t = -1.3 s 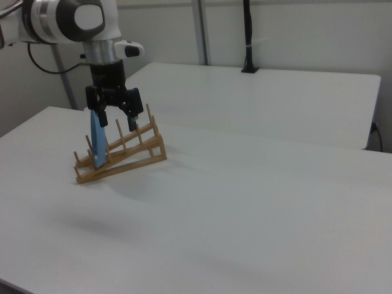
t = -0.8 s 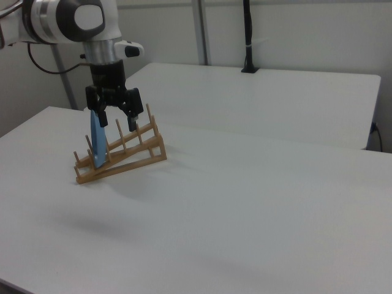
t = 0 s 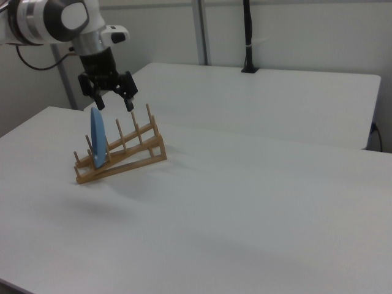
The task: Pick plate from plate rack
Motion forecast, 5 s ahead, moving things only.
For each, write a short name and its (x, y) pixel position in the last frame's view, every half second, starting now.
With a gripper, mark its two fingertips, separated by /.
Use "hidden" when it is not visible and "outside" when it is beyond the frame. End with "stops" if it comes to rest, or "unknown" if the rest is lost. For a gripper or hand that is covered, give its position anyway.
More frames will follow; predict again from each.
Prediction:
blue plate: (99, 138) (99, 138) (99, 138) (99, 138) (99, 136) (98, 128) (98, 119) (102, 109) (111, 100) (123, 139) (135, 179)
gripper: (131, 111)/(105, 110) (115, 99)/(95, 104) (106, 103)/(92, 110) (104, 110)/(92, 118) (107, 116)/(100, 121) (97, 119)/(96, 120) (98, 110)/(97, 111) (103, 89)/(102, 90) (125, 96)/(123, 95) (152, 156)/(150, 155) (159, 198)/(157, 197)

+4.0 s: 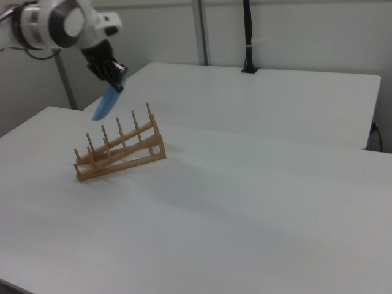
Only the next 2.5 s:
blue plate: (110, 97) (122, 137) (135, 176) (147, 215) stops
gripper: (122, 93)/(121, 92) (151, 152)/(149, 151) (158, 197)/(156, 196) (177, 222)/(172, 220) (194, 234)/(166, 226) (189, 188)/(163, 182)

